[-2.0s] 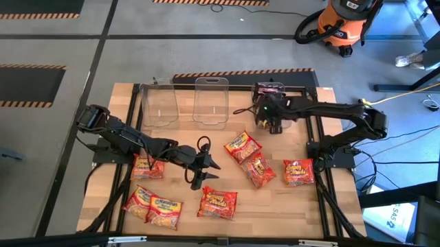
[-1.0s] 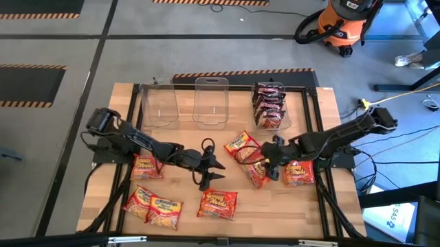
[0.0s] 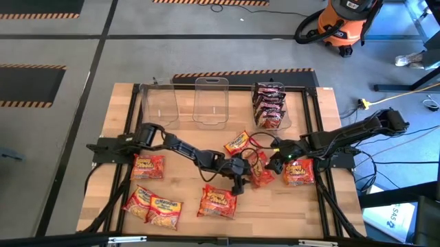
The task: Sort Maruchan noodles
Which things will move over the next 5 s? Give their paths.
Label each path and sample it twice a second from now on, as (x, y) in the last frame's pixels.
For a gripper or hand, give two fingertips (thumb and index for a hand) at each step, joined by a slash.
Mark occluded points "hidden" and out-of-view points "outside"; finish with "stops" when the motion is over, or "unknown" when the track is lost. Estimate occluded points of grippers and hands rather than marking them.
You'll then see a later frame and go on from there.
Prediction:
red ramen packet: (258, 169) (259, 169) (259, 169) (255, 163) (249, 154) (242, 140) (229, 108) (219, 83) (219, 85) (218, 86) (218, 88)
robot's left gripper: (250, 175)/(250, 182) (250, 173)/(250, 180) (251, 174)/(251, 181) (249, 175)/(249, 182) (236, 171)/(235, 179) (216, 161)/(215, 168) (212, 149)/(212, 156) (212, 147)/(212, 154) (212, 147)/(212, 154) (212, 147)/(212, 154) (212, 142)/(213, 149)
robot's right gripper: (264, 167)/(270, 160) (261, 171)/(267, 166) (255, 173)/(260, 169) (256, 171)/(257, 170) (250, 163)/(251, 161) (245, 145)/(245, 143) (239, 109)/(240, 107) (221, 84)/(221, 82) (220, 89)/(221, 86) (221, 92)/(221, 89) (220, 92)/(220, 90)

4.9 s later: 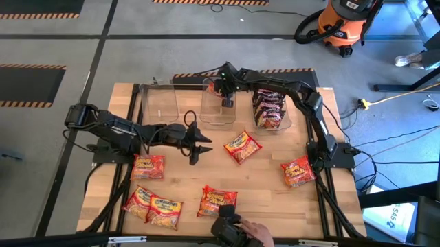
red ramen packet: (298, 172) (298, 172) (298, 172) (298, 172) (298, 172) (298, 172) (292, 172) (280, 172) (269, 172) (264, 171) (264, 170)
human hand: (236, 226)/(240, 219) (236, 225)/(240, 218) (236, 225)/(240, 218) (241, 233)/(244, 226) outside outside outside outside outside outside outside
robot's left gripper: (212, 142)/(213, 149) (212, 142)/(213, 149) (212, 142)/(213, 149) (212, 142)/(213, 149) (212, 144)/(213, 150) (212, 149)/(213, 155) (213, 153)/(213, 159) (215, 156)/(216, 163) (216, 156)/(217, 163) (220, 156)/(220, 163) (249, 173)/(249, 180)
robot's right gripper: (220, 92)/(221, 90) (220, 94)/(221, 91) (219, 95)/(220, 88) (221, 93)/(221, 86) (243, 106)/(245, 99) (279, 145)/(282, 139) (289, 169)/(293, 164) (291, 177)/(295, 172) (265, 181)/(268, 176) (268, 169)/(271, 163) (277, 168)/(279, 163)

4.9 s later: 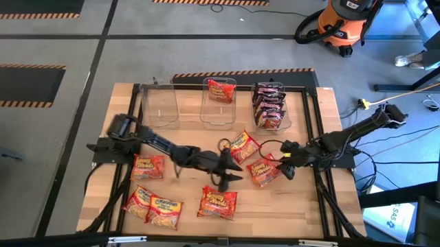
red ramen packet: (264, 170) (265, 171) (270, 175) (268, 176) (267, 176) (267, 177) (266, 177) (266, 177) (266, 177) (259, 161) (248, 133)
robot's left gripper: (243, 171)/(243, 178) (257, 180)/(257, 187) (255, 170)/(256, 177) (256, 179)/(256, 186) (256, 176)/(257, 183) (255, 176)/(256, 183) (255, 176)/(256, 183) (255, 176)/(256, 183) (256, 172)/(256, 179) (243, 156)/(243, 164) (213, 157)/(211, 164)
robot's right gripper: (275, 168)/(278, 163) (273, 173)/(276, 168) (280, 190)/(283, 185) (277, 177)/(280, 172) (273, 173)/(278, 167) (268, 178)/(271, 172) (261, 178)/(264, 173) (262, 177)/(263, 175) (262, 177)/(263, 175) (254, 174)/(255, 171) (242, 155)/(243, 151)

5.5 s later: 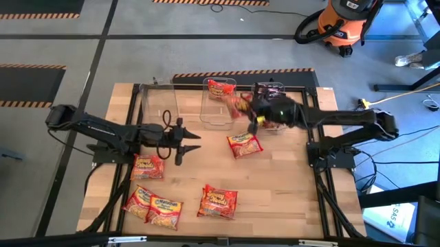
red ramen packet: (238, 106) (231, 101) (224, 96) stops
robot's left gripper: (201, 138)/(201, 146) (199, 139)/(200, 146) (198, 140)/(199, 147) (198, 140)/(199, 147) (198, 140)/(199, 147) (198, 141)/(199, 148) (198, 141)/(199, 148) (198, 141)/(199, 148) (199, 148)/(198, 155) (202, 152)/(201, 159) (206, 183)/(204, 191)
robot's right gripper: (238, 109)/(240, 105) (227, 88)/(228, 84) (223, 99)/(223, 95) (219, 95)/(219, 91) (223, 103)/(223, 99) (223, 105)/(222, 97) (225, 103)/(224, 94) (233, 112)/(234, 101) (237, 162)/(236, 152) (226, 170)/(226, 161) (223, 174)/(223, 164)

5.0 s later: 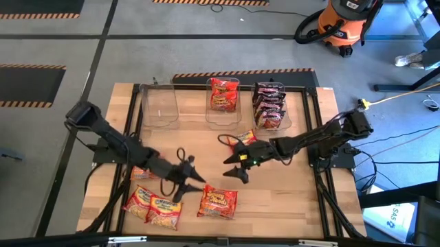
red ramen packet: (219, 203) (219, 203) (220, 201) (219, 198) (217, 194) (217, 191) (217, 188) (215, 170) (213, 152) (217, 122) (225, 94)
yellow and red ramen packet: (217, 201) (217, 200) (217, 196) (217, 191) (217, 187) (217, 184) (217, 184) (217, 182) stops
robot's left gripper: (206, 183)/(204, 191) (211, 214)/(209, 222) (217, 213)/(216, 221) (217, 211)/(216, 219) (218, 208)/(218, 216) (220, 205)/(220, 213) (220, 205)/(219, 213) (206, 214)/(204, 223) (189, 202)/(185, 210) (188, 169)/(186, 177) (189, 161)/(188, 169)
robot's right gripper: (223, 174)/(223, 164) (223, 185)/(225, 177) (219, 199)/(222, 191) (217, 208)/(217, 198) (218, 210)/(221, 196) (218, 204)/(222, 191) (218, 202)/(220, 193) (217, 197)/(219, 192) (214, 181)/(216, 175) (217, 125)/(219, 119) (227, 96)/(228, 91)

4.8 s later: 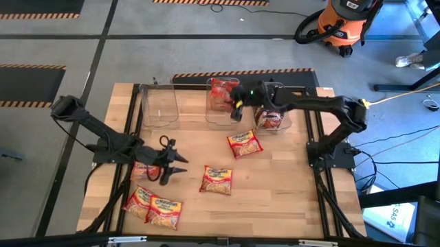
red ramen packet: (224, 94) (225, 93) (225, 100) (224, 103) (225, 106) stops
robot's left gripper: (189, 163)/(187, 170) (189, 160)/(189, 168) (189, 160)/(189, 167) (189, 160)/(189, 167) (189, 160)/(189, 167) (189, 160)/(189, 167) (190, 161)/(190, 168) (197, 177)/(196, 185) (191, 188)/(190, 195) (152, 176)/(154, 183) (149, 174)/(152, 180)
robot's right gripper: (224, 101)/(226, 96) (225, 102)/(226, 96) (224, 111)/(225, 106) (224, 111)/(225, 104) (225, 106)/(227, 98) (227, 101)/(229, 93) (212, 144)/(212, 135) (216, 187)/(216, 177) (220, 201)/(221, 190) (218, 196)/(220, 185) (218, 193)/(220, 182)

